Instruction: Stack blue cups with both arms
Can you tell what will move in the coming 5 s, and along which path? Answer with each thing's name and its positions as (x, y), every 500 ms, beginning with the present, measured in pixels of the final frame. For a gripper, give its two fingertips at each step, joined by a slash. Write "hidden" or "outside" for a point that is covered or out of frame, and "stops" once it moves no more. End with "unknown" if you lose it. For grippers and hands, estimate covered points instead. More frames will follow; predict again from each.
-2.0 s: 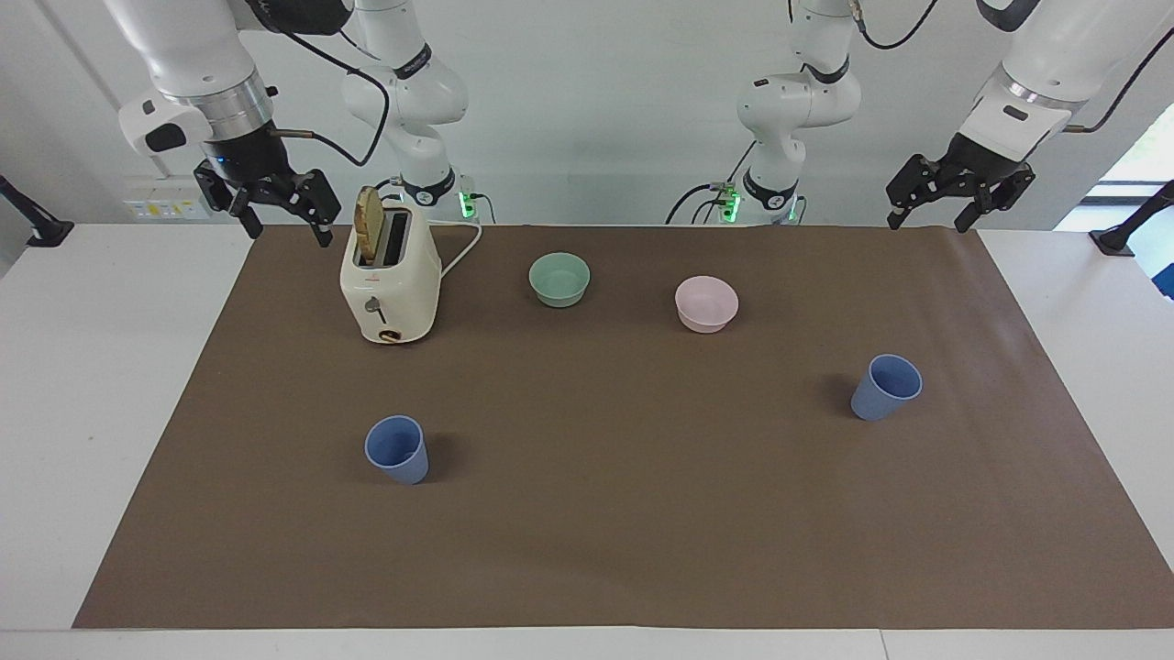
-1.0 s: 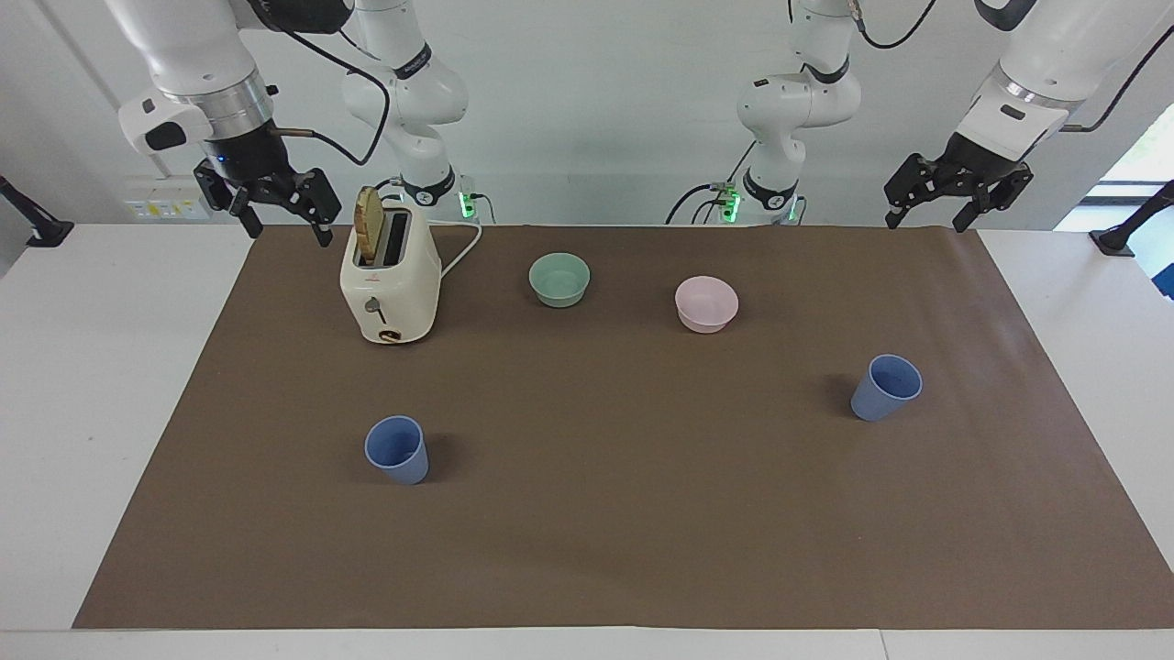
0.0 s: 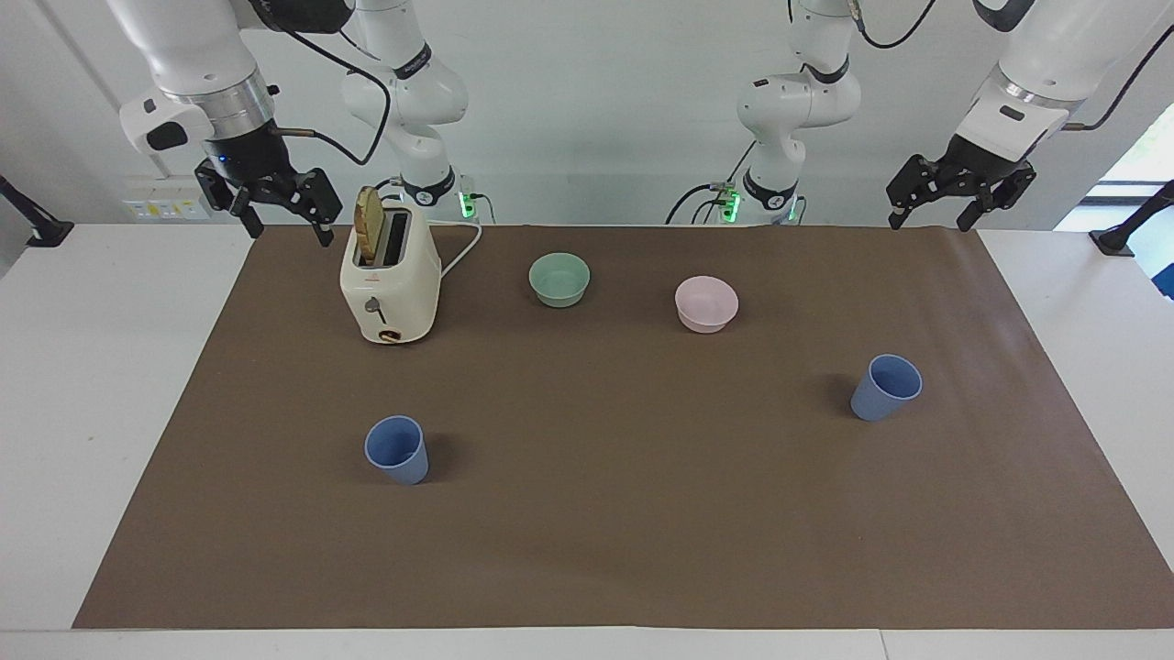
blue cup: (886, 387) (886, 387) (886, 387) (886, 387) (886, 387) (886, 387) (886, 387) (886, 387) (887, 388) (895, 392) (929, 389)
robot's left gripper: (899, 224)/(962, 226) (898, 224)/(961, 226) (904, 226)/(967, 227) (916, 232)/(979, 231) (944, 290)/(1002, 285) (946, 341)/(998, 334) (912, 385)/(957, 374) (896, 387)/(940, 376) (896, 388)/(934, 379) (920, 390)/(922, 390) (970, 380)/(972, 380)
robot's right gripper: (260, 234)/(326, 242) (267, 234)/(333, 241) (267, 234)/(333, 241) (267, 236)/(333, 243) (270, 239)/(337, 246) (266, 267)/(334, 273) (273, 333)/(339, 339) (316, 397)/(380, 399) (336, 433)/(395, 436) (333, 442)/(383, 446) (354, 445)/(379, 446)

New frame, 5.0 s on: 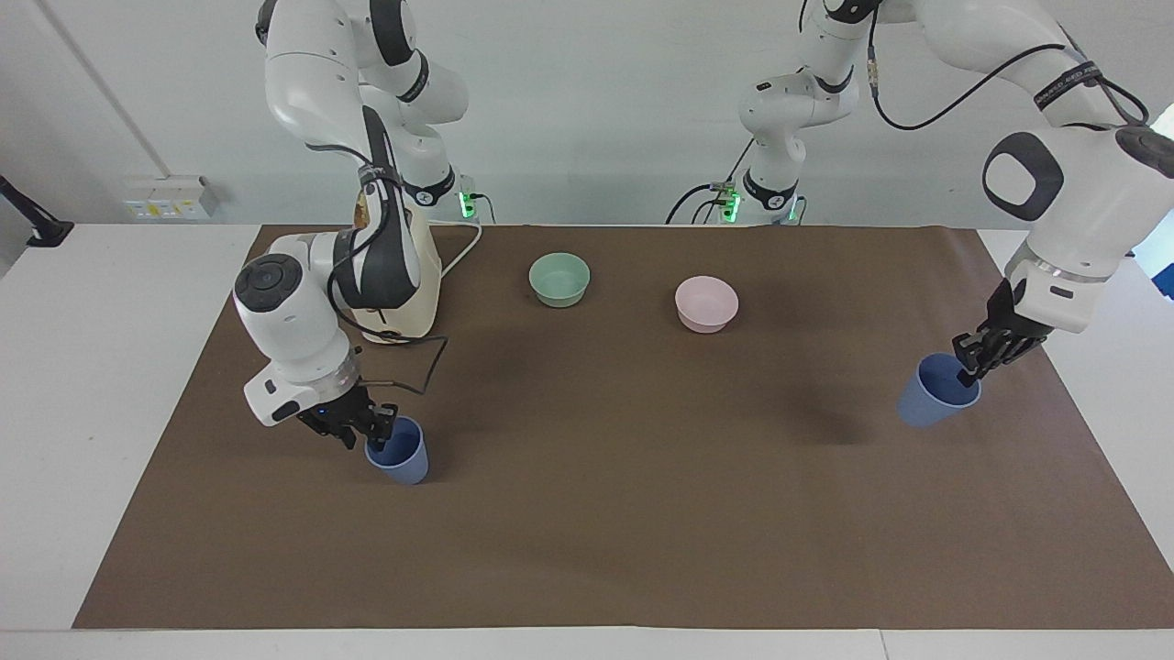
blue cup: (398, 449) (393, 449) (392, 450) (372, 408) (366, 365) (378, 343) (393, 338) (402, 329) (439, 315) (554, 322) (638, 339)
blue cup: (937, 389) (841, 387) (709, 376) (657, 379) (631, 381) stops
robot's left gripper: (967, 382)/(969, 381) (873, 378)/(875, 378) (730, 373)/(732, 373) (662, 384)/(664, 384) (655, 381)/(657, 381) (655, 381)/(657, 381) (654, 384)/(657, 384) (645, 380)/(686, 381) (721, 336)/(776, 334) (800, 277)/(860, 279) (862, 242)/(925, 244)
robot's right gripper: (352, 444)/(381, 446) (367, 446)/(371, 446) (365, 446)/(368, 446) (342, 418)/(345, 418) (325, 341)/(328, 341) (355, 335)/(359, 335) (368, 327)/(371, 328) (371, 321)/(375, 321) (408, 307)/(411, 307) (523, 312)/(526, 313) (614, 331)/(617, 332)

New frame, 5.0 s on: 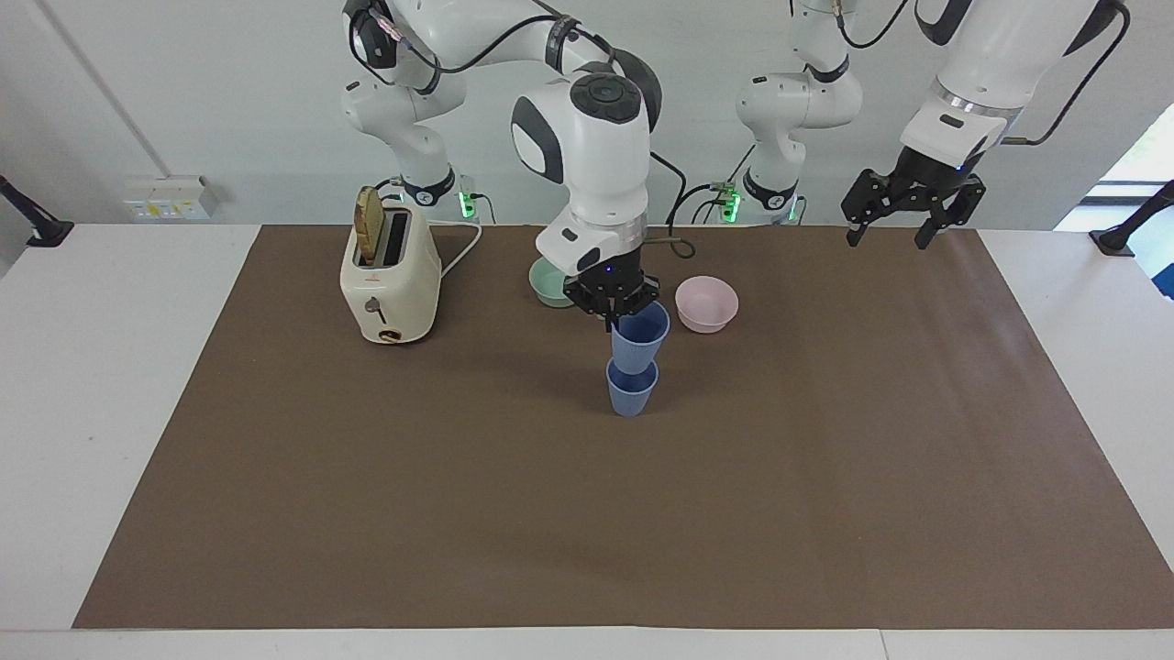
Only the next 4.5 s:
blue cup: (637, 337) (648, 356) (644, 352) (637, 362) (633, 373) stops
robot's left gripper: (857, 242)/(920, 244) (886, 252)/(948, 255) (878, 265)/(937, 269) (896, 240)/(958, 243) (897, 228)/(960, 231) stops
robot's right gripper: (610, 329)/(613, 330) (621, 349)/(624, 349) (617, 345)/(620, 345) (609, 355)/(611, 355) (605, 368)/(614, 368) (553, 348)/(607, 349) (425, 290)/(489, 295) (327, 245)/(397, 250) (294, 227)/(361, 234) (299, 224)/(366, 230)

